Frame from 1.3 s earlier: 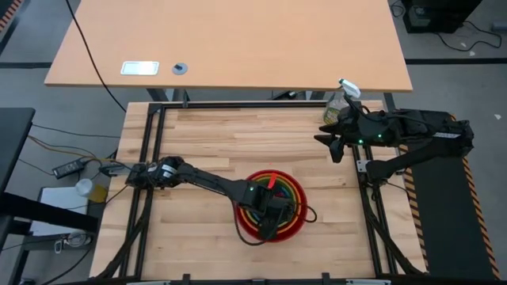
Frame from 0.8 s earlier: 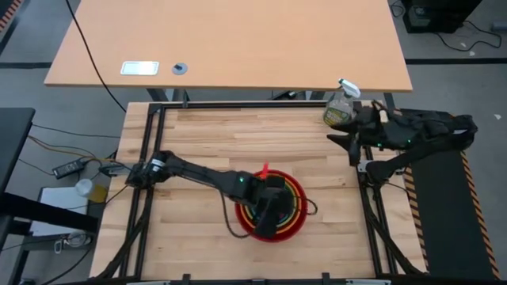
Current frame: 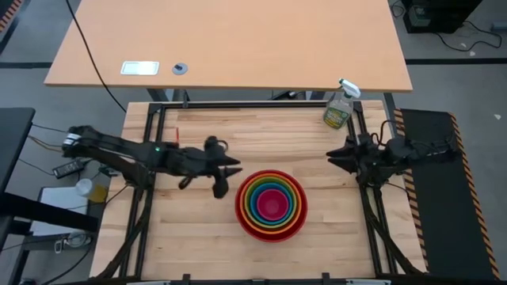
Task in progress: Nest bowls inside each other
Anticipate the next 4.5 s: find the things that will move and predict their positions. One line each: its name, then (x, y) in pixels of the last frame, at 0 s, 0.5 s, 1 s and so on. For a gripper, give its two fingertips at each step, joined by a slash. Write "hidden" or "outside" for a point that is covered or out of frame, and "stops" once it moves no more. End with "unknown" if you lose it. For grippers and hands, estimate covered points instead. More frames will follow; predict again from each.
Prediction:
robot's left gripper: (241, 163)/(243, 169) (210, 150)/(212, 153) (196, 149)/(198, 151) (193, 152)/(194, 154) (192, 154)/(194, 157) stops

